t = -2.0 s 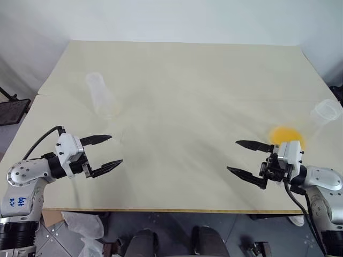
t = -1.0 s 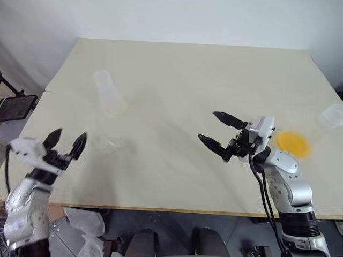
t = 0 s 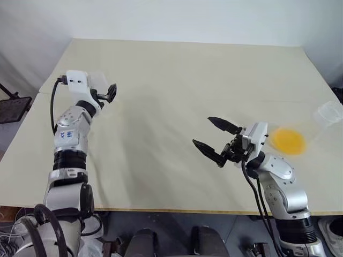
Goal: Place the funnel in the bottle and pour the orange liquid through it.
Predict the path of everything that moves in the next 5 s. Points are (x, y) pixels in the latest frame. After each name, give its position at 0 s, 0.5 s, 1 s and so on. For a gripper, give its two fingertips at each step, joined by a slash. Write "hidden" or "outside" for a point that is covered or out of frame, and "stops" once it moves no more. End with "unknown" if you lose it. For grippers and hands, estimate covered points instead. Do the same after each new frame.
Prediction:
translucent conical flask: (103, 96) (104, 94) (168, 106) (190, 123) (200, 128) stops
clear funnel: hidden hidden (77, 137) (83, 141) (93, 146) (95, 147) (99, 145) (100, 144) (97, 146) (94, 147) (93, 147)
left gripper: (90, 85)/(115, 84) (91, 81)/(112, 78) (170, 90)/(185, 101) (196, 106)/(206, 125) (209, 109)/(214, 134) (177, 99)/(184, 125) (113, 115)/(127, 136) (68, 146)/(91, 159) (82, 153)/(104, 162) (89, 145)/(107, 150) (92, 141)/(95, 142)
right gripper: (207, 118)/(192, 140) (209, 118)/(193, 140) (241, 131)/(222, 150) (255, 134)/(233, 153) (258, 133)/(234, 152) (249, 127)/(226, 148) (223, 128)/(210, 155) (207, 134)/(201, 165) (207, 137)/(201, 166) (210, 139)/(202, 167) (213, 141)/(204, 169)

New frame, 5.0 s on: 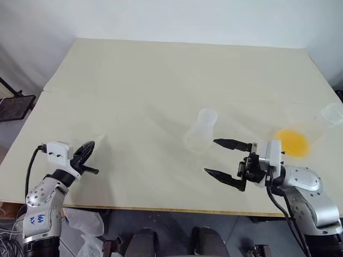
clear funnel: (93, 147) (126, 106) (190, 100) (196, 105) (201, 108) (207, 111) stops
tall clear plastic bottle: (312, 130) (313, 131) (307, 127) (307, 128) (308, 128) (308, 128) (307, 127) (307, 127) (308, 127) (309, 127) (295, 118)
left gripper: (92, 141)/(95, 142) (137, 103)/(139, 106) (193, 99)/(193, 102) (182, 100)/(183, 109) (170, 100)/(172, 116) (158, 100)/(161, 123) (152, 117)/(158, 142) (158, 119)/(165, 144) (159, 117)/(166, 142) stops
right gripper: (213, 141)/(204, 169) (236, 135)/(221, 162) (266, 139)/(240, 157) (285, 141)/(255, 155) (309, 142)/(276, 151) (333, 142)/(296, 148) (342, 140)/(314, 143) (342, 123)/(317, 124) (338, 118)/(307, 114) (336, 111)/(306, 107) (316, 100)/(289, 100)

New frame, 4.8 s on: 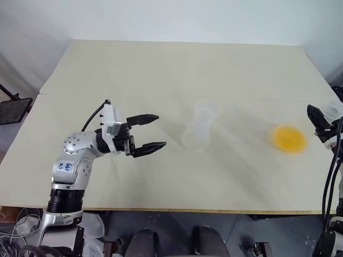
tall clear plastic bottle: (310, 126) (273, 106) (258, 96) (247, 85) (246, 76) (245, 70) (246, 65) stops
left gripper: (159, 117)/(167, 143) (160, 117)/(167, 143) (162, 117)/(170, 142) (165, 117)/(173, 142) (167, 116)/(175, 141) (167, 116)/(176, 141) (168, 116)/(177, 141) (168, 115)/(178, 140) stops
right gripper: (335, 107)/(309, 105) (287, 88)/(259, 92) (255, 78)/(237, 91) (230, 69)/(220, 91) (223, 68)/(221, 95) (217, 67)/(221, 96) (217, 65)/(221, 95) (214, 66)/(220, 97) stops

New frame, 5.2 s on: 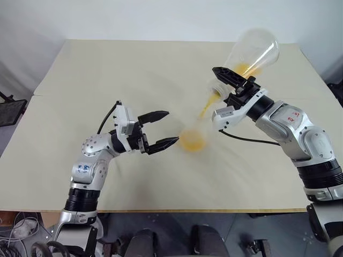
tall clear plastic bottle: (245, 63) (245, 62) (245, 60) (245, 60) (245, 59) (246, 58) (247, 58) (248, 57) (272, 88) (314, 119) (301, 126)
right gripper: (212, 69)/(219, 100) (211, 69)/(219, 100) (211, 68)/(219, 100) (210, 69)/(219, 100) (210, 69)/(219, 100) (212, 66)/(220, 98) (215, 61)/(221, 94) (218, 57)/(221, 91) (281, 72)/(253, 75) (342, 97)/(316, 96) (342, 101)/(315, 100)

